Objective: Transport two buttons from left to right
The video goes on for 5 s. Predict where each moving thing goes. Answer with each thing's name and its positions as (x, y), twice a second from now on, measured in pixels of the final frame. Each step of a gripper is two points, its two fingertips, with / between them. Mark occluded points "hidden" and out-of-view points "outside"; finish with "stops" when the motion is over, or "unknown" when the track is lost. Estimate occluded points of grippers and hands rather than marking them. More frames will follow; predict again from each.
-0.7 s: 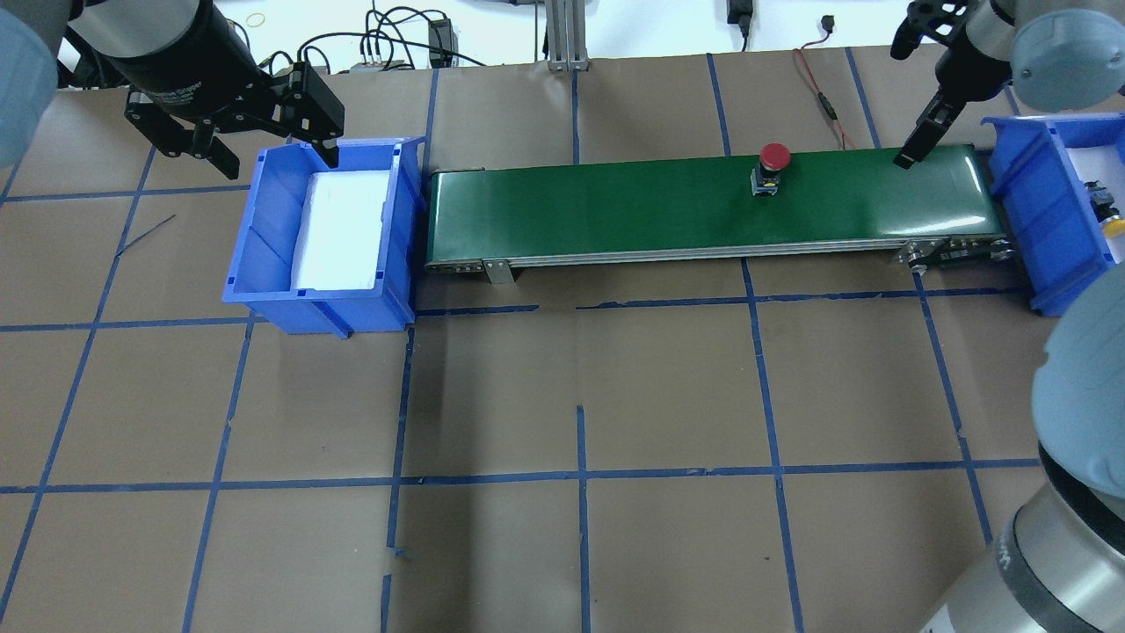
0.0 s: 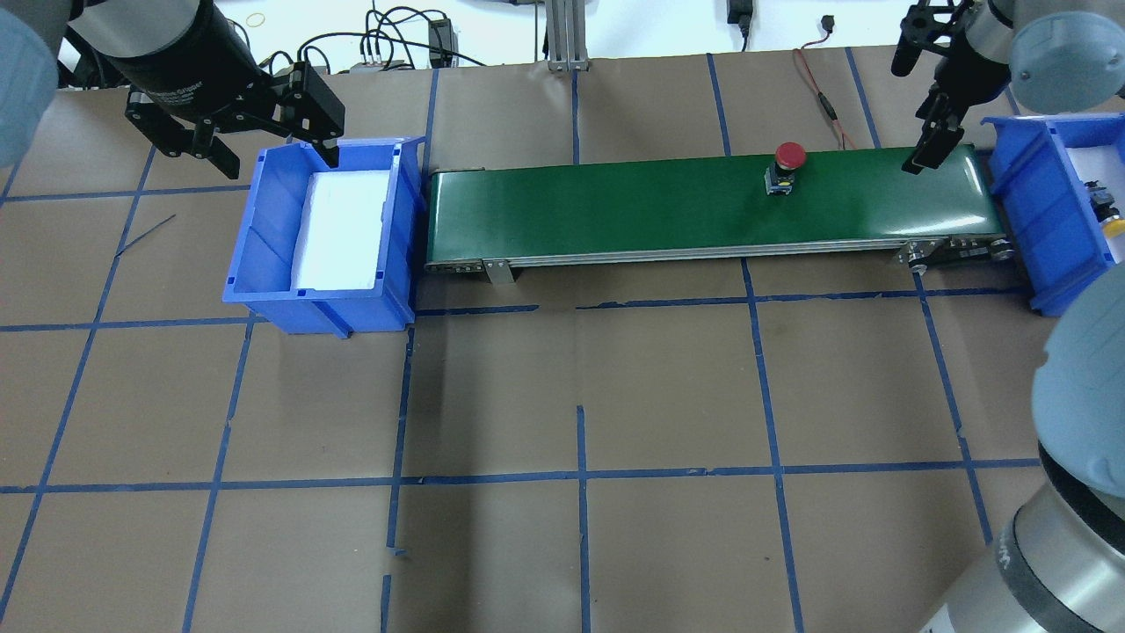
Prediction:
red push button: (786, 169) (794, 168) (802, 167) (814, 167) (824, 167) (834, 166) (843, 165) (852, 165) (861, 165) (869, 165) (884, 155)
robot's right gripper: (910, 168)/(924, 118) (910, 167)/(919, 115) (901, 169)/(899, 116) (890, 176)/(880, 124) (892, 176)/(881, 124) (897, 176)/(885, 124) (896, 176)/(884, 124) (885, 182)/(873, 131) (877, 188)/(866, 138) (875, 189)/(865, 143) (881, 181)/(876, 157)

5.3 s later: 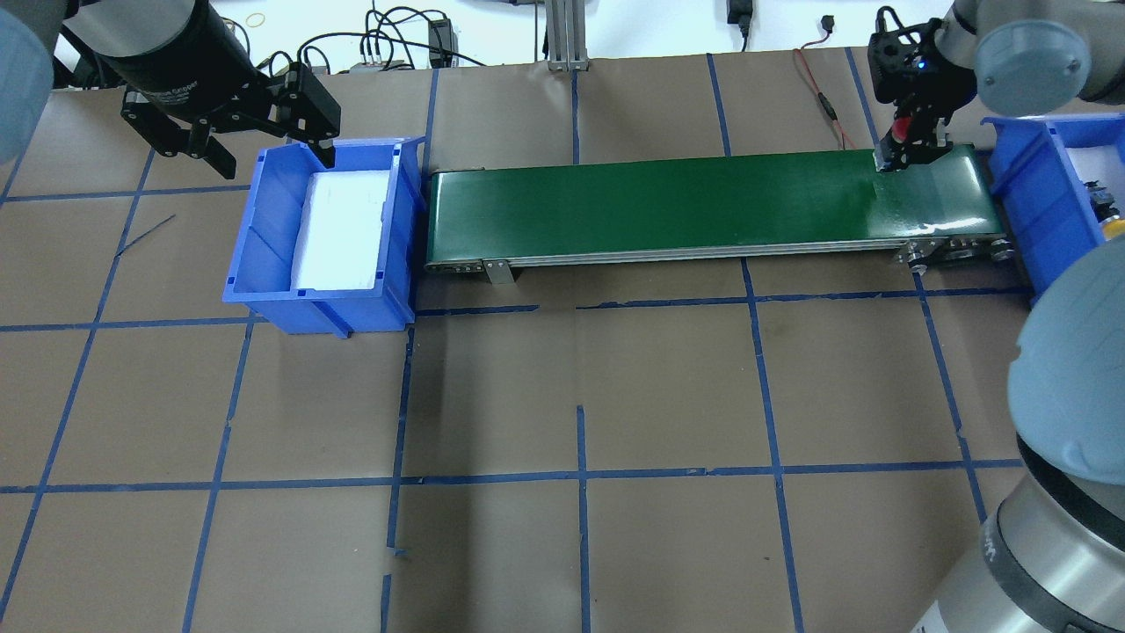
red push button: (897, 144) (1028, 141) (1117, 155) (1117, 191) (1113, 194) (1109, 201) stops
robot's right gripper: (899, 166)/(894, 142) (1069, 144)/(1067, 118) outside (1123, 208)/(1111, 182) (1105, 218)/(1091, 193) (1094, 231)/(1080, 206) (1101, 240)/(1078, 199) outside outside outside (961, 164)/(1021, 112)

